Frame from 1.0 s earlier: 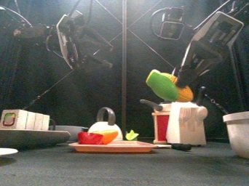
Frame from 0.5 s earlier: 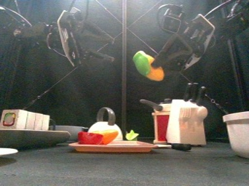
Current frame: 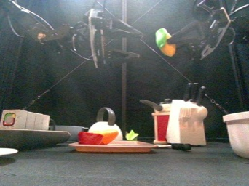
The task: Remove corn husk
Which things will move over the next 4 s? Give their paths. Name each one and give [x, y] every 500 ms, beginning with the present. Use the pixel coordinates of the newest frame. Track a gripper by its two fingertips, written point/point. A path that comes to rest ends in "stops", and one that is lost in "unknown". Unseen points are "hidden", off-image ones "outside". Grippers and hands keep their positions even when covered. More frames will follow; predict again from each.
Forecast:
yellow toy corn cob: [167, 44] [174, 42] [176, 42] [176, 43] [177, 43] [178, 43] [179, 43] [179, 42] [177, 40]
green toy corn husk: [161, 38] [169, 38] [171, 38] [171, 38] [169, 40] [167, 42] [166, 44] [163, 45] [161, 46]
left gripper: [143, 35]/[139, 56] [166, 33]/[158, 52] [178, 29]/[167, 48] [180, 28]/[167, 46] [177, 30]/[166, 46] [174, 33]/[165, 44] [172, 36]/[163, 44] [170, 38]/[160, 45] [167, 39]/[158, 46]
right gripper: [168, 41]/[171, 43] [175, 39]/[178, 42] [177, 39]/[181, 42] [177, 39]/[181, 43] [177, 39]/[181, 43] [178, 40]/[181, 43] [178, 39]/[181, 43] [179, 37]/[182, 42] [179, 36]/[182, 41]

